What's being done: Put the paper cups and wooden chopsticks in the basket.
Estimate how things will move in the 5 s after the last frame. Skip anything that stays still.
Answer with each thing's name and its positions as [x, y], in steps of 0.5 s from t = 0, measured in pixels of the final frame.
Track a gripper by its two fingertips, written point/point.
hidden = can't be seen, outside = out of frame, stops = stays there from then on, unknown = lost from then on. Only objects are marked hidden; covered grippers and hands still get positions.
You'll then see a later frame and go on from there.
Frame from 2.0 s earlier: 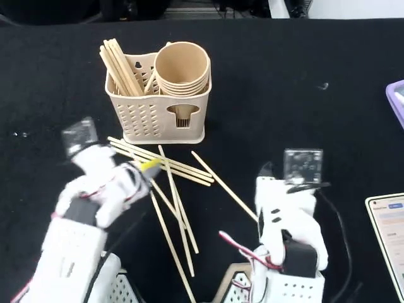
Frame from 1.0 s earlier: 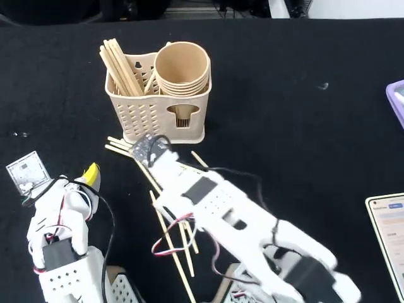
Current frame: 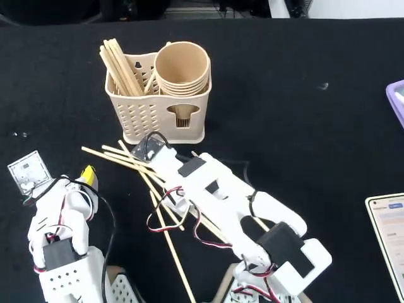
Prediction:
wooden chopstick: [133, 166] [125, 181] stops
wooden chopstick: [186, 203] [188, 202] [197, 211] [200, 212] [201, 205] [189, 170] [161, 124] [111, 63] [110, 56] [137, 80] [138, 80]
wooden chopstick: [189, 210] [193, 206] [201, 214] [203, 215] [202, 208] [190, 173] [163, 127] [113, 65] [111, 62] [132, 81] [132, 81]
right gripper: [184, 205]/[189, 199] [190, 207]/[195, 202] [200, 216]/[204, 211] [201, 216]/[205, 211] [200, 209]/[204, 204] [188, 174]/[193, 170] [160, 128]/[165, 123] [108, 63]/[115, 59] [101, 53]/[115, 44] [124, 85]/[145, 69] [149, 197]/[169, 182]

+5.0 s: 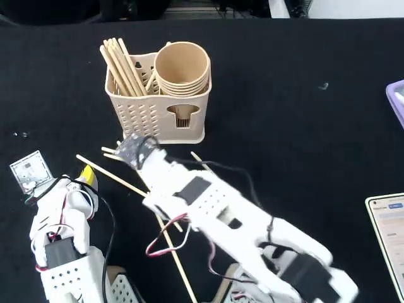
wooden chopstick: [124, 183] [124, 183] [138, 187] [150, 194] [162, 208] [160, 207] [153, 212] [159, 208] [152, 176] [142, 136] [133, 69]
wooden chopstick: [150, 186] [150, 186] [149, 189] [149, 190] [150, 191] [150, 192] [151, 194] [150, 194] [144, 164] [136, 126] [128, 62]
wooden chopstick: [173, 249] [173, 249] [183, 242] [188, 239] stops
right gripper: [149, 197]/[169, 182] [141, 208]/[158, 193] [162, 208]/[171, 199] [170, 211]/[176, 204] [162, 221]/[170, 208] [158, 213]/[168, 199] [162, 216]/[168, 206] [162, 211]/[167, 205] [163, 186]/[167, 181] [163, 157]/[169, 151] [143, 91]/[151, 86]

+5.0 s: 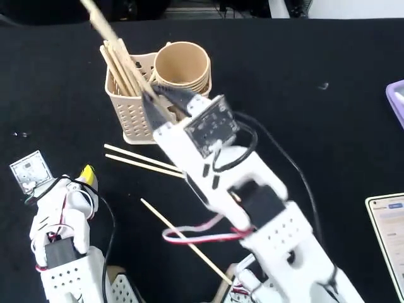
wooden chopstick: [157, 162] [157, 162] [157, 162] [157, 162] [157, 162] [157, 162] [157, 162] [159, 167] [169, 194] [175, 197] [180, 195]
wooden chopstick: [159, 169] [159, 169] [159, 169] [159, 169] [159, 169] [159, 169] [159, 169] [161, 174] [173, 199] [177, 202] [181, 199]
wooden chopstick: [133, 69] [116, 49] [107, 51] [126, 92] stops
wooden chopstick: [128, 62] [114, 44] [105, 45] [157, 77] stops
right gripper: [143, 91]/[151, 86] [114, 54]/[123, 49] [105, 57]/[113, 52] [116, 63]/[127, 51] [168, 162]/[183, 150] [189, 189]/[204, 175] [179, 185]/[192, 169] [183, 185]/[191, 173] [194, 208]/[198, 201] [189, 208]/[194, 200] [181, 203]/[187, 192]

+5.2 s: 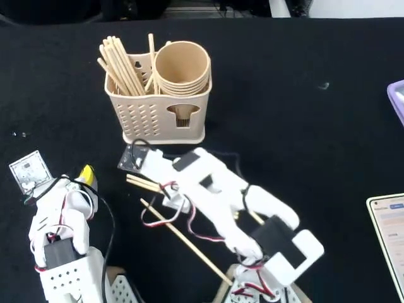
wooden chopstick: [182, 194] [182, 184] [165, 127] [144, 65] [147, 71] [150, 76] stops
wooden chopstick: [182, 198] [182, 188] [163, 130] [137, 71] [132, 84] [127, 98] stops
wooden chopstick: [186, 241] [186, 241] [186, 241] [186, 241] [186, 241] [186, 241] [186, 241] [186, 241] [212, 217] [230, 200] [240, 197]
right gripper: [177, 201]/[184, 189] [180, 190]/[183, 183] [160, 130]/[168, 123] [136, 79]/[150, 72] [143, 122]/[157, 112] [150, 165]/[165, 153] [162, 202]/[175, 191] [175, 237]/[186, 229] [206, 215]/[211, 211] [225, 200]/[229, 195] [231, 199]/[239, 191]

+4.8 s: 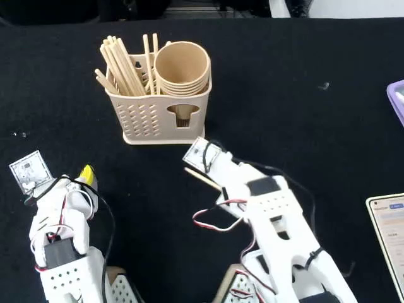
wooden chopstick: [238, 198] [243, 194] [241, 192] [238, 191] [220, 181] [157, 112] [112, 48] [132, 70] [140, 78] stops
wooden chopstick: [232, 193] [232, 193] [235, 191] [236, 191] [218, 181] [156, 112] [110, 50] [125, 71] [131, 80] stops
left gripper: [88, 165]/[93, 169] [88, 165]/[93, 169] [88, 165]/[93, 169] [88, 165]/[93, 169] [88, 165]/[93, 169] [88, 165]/[93, 169] [88, 165]/[93, 169] [88, 165]/[93, 169] [74, 172]/[78, 176] [78, 176]/[81, 179] [80, 193]/[83, 194]
right gripper: [232, 198]/[237, 193] [230, 199]/[242, 189] [231, 194]/[239, 187] [231, 191]/[236, 186] [215, 182]/[220, 176] [147, 110]/[154, 103] [99, 39]/[109, 32] [108, 41]/[120, 30] [184, 90]/[194, 83] [264, 149]/[270, 148] [254, 184]/[260, 183]

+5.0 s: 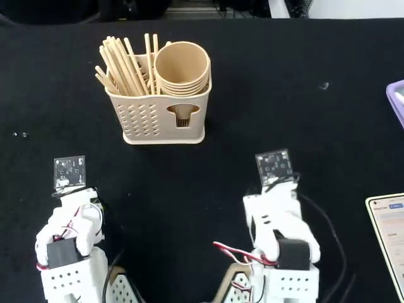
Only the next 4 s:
right gripper: [254, 184]/[260, 183] [258, 201]/[263, 199] stops

